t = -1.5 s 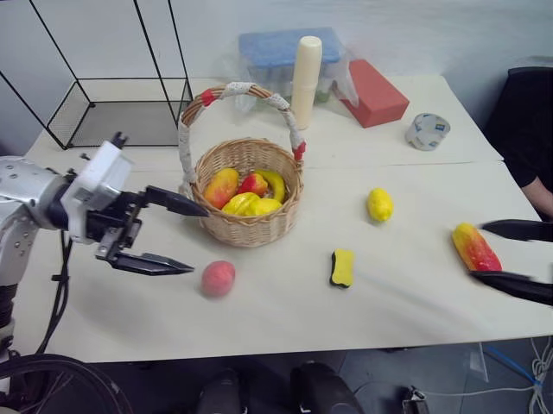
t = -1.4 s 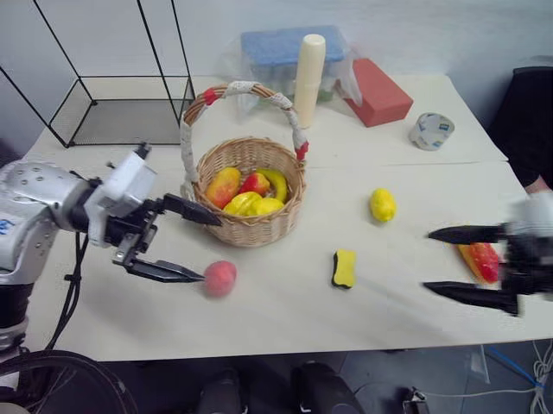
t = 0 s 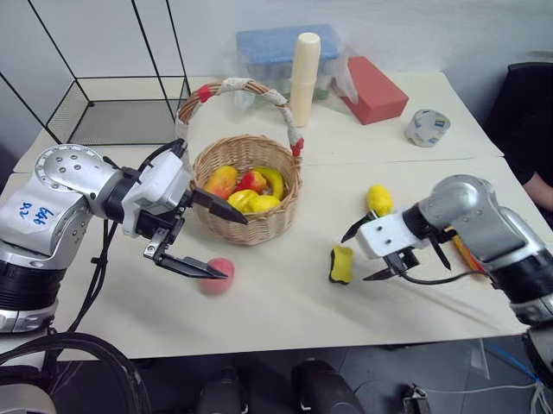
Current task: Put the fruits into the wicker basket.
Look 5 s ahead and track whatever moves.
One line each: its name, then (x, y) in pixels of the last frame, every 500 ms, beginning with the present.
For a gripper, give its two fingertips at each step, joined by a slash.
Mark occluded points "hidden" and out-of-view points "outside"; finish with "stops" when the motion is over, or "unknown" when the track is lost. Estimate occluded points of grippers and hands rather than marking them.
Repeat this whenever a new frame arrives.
yellow and black sponge eraser: (341, 265) (334, 263) (329, 269) (409, 211) (504, 251) (531, 282) (535, 283) (537, 285) stops
pink peach: (217, 276) (213, 277) (213, 277) (221, 273) (221, 273) (221, 273) (221, 273) (221, 277) (238, 216) (250, 170) (246, 174)
yellow lemon: (379, 201) (374, 199) (372, 199) (385, 203) (387, 203) stops
long red and yellow mango: (474, 249) hidden hidden (483, 252) (484, 252) (483, 251) (484, 252) (485, 253) (487, 254) stops
wicker basket: (245, 174) (241, 174) (239, 174) (251, 173) (253, 173) (251, 173) (251, 173) (251, 173) (253, 172) stops
left gripper: (248, 223)/(228, 277) (245, 217)/(228, 272) (245, 216)/(229, 270) (266, 215)/(251, 272) (277, 213)/(262, 271) (272, 220)/(260, 275) (251, 239)/(247, 286) (231, 260)/(232, 299) (244, 203)/(251, 236) (256, 158)/(268, 189) (264, 164)/(271, 212)
right gripper: (341, 241)/(363, 279) (318, 247)/(346, 277) (323, 260)/(336, 274) (413, 208)/(406, 224) (511, 249)/(498, 258) (509, 268)/(500, 284) (438, 244)/(435, 286) (383, 222)/(384, 283) (387, 214)/(380, 272) (404, 212)/(389, 263) (460, 224)/(434, 260)

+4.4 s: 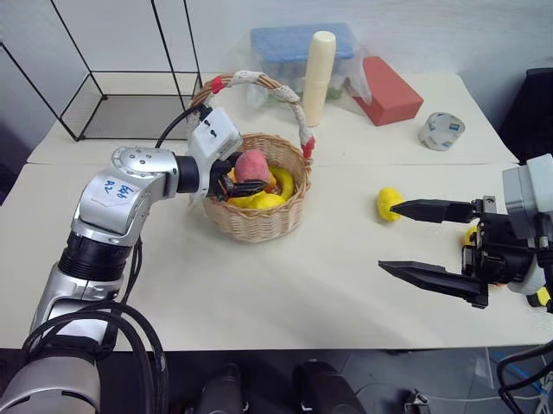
yellow and black sponge eraser: (540, 287) (540, 287) (537, 285) hidden (531, 281) (528, 278) (526, 277) hidden (537, 285) hidden hidden
pink peach: (251, 168) (244, 178) (254, 160) (252, 159) (249, 159) (248, 159) (247, 159) (252, 159) stops
yellow lemon: (391, 204) (391, 204) (386, 204) (384, 202) (364, 194) (292, 173) (269, 173) (278, 178) stops
long red and yellow mango: (488, 255) (490, 256) (484, 252) (481, 251) hidden hidden (479, 248) (485, 252) (484, 254) (481, 254) (354, 203)
left gripper: (255, 158)/(267, 185) (260, 160)/(270, 205) (281, 182)/(271, 237) (288, 180)/(281, 236) (271, 169)/(270, 222) (223, 148)/(232, 195) (235, 153)/(242, 201) (281, 160)/(282, 212) (299, 180)/(293, 236) (287, 173)/(288, 226) (247, 157)/(253, 206)
right gripper: (390, 209)/(378, 263) (459, 225)/(434, 265) (466, 219)/(435, 241) (406, 186)/(376, 193) (375, 193)/(351, 204) (304, 170)/(280, 192) (307, 174)/(278, 197) (464, 243)/(430, 256) (536, 244)/(494, 255) (490, 250)/(461, 257) (365, 196)/(340, 212)

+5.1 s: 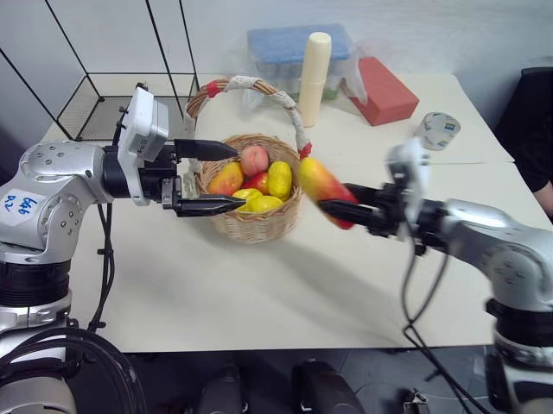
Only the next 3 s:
pink peach: (255, 160) (250, 159) (244, 158) (267, 159) (334, 166) (400, 172) (431, 182)
yellow lemon: (280, 180) (276, 179) (270, 177) (294, 181) (359, 191) (423, 200) (451, 216)
long red and yellow mango: (328, 193) (281, 186) (251, 181) (266, 180) (330, 184) (394, 188) (424, 198)
wicker basket: (250, 172) (245, 171) (239, 170) (264, 172) (332, 176) (400, 180) (434, 191)
left gripper: (239, 154)/(246, 202) (235, 151)/(244, 198) (227, 147)/(238, 193) (228, 145)/(238, 191) (235, 144)/(245, 189) (242, 144)/(251, 187) (249, 144)/(256, 187)
right gripper: (340, 185)/(316, 204) (314, 165)/(289, 182) (311, 143)/(282, 159) (334, 140)/(307, 153) (403, 154)/(380, 164) (472, 169)/(453, 174) (501, 181)/(480, 187)

